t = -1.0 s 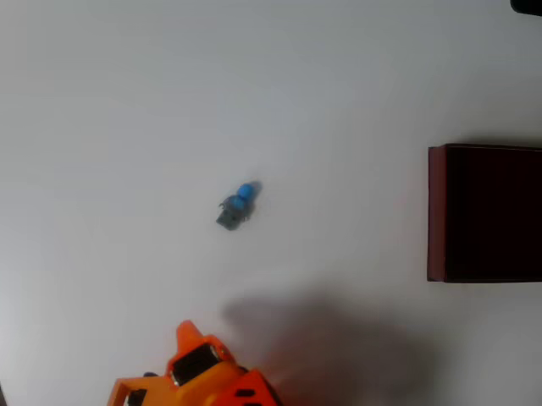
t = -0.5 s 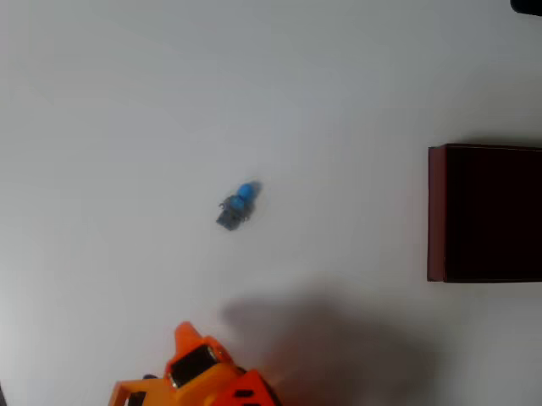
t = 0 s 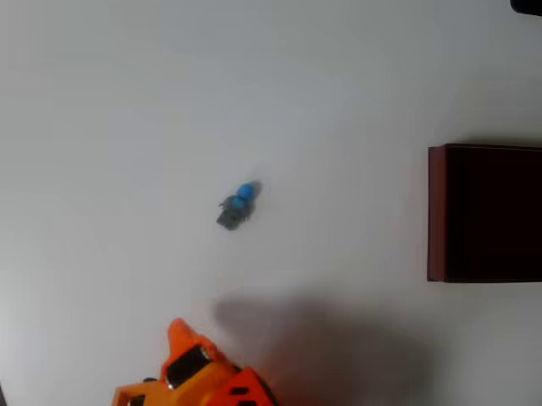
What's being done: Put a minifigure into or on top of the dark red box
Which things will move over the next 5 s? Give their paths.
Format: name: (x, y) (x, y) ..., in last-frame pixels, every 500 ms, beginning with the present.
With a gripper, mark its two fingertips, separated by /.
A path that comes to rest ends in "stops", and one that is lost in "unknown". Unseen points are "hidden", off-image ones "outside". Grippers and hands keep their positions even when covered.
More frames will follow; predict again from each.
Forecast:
gripper: (184, 327)/(180, 323) (183, 282)/(166, 271) (215, 248)/(198, 227) (223, 217)/(225, 205) (236, 235)/(262, 218) (211, 234)/(245, 237) (226, 216)/(257, 230) (209, 228)/(234, 246) (216, 225)/(240, 243) (217, 215)/(240, 233) (217, 197)/(234, 209)

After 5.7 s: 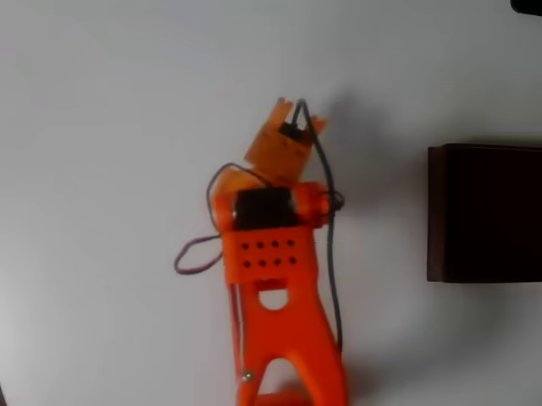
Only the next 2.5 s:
blue and grey minifigure: hidden (481, 220) hidden (487, 245) stops
gripper: (250, 205)/(259, 209) (419, 223)/(428, 225) (484, 252)/(510, 255) (397, 227)/(398, 227) (240, 263)/(240, 263) (225, 311)/(225, 311)

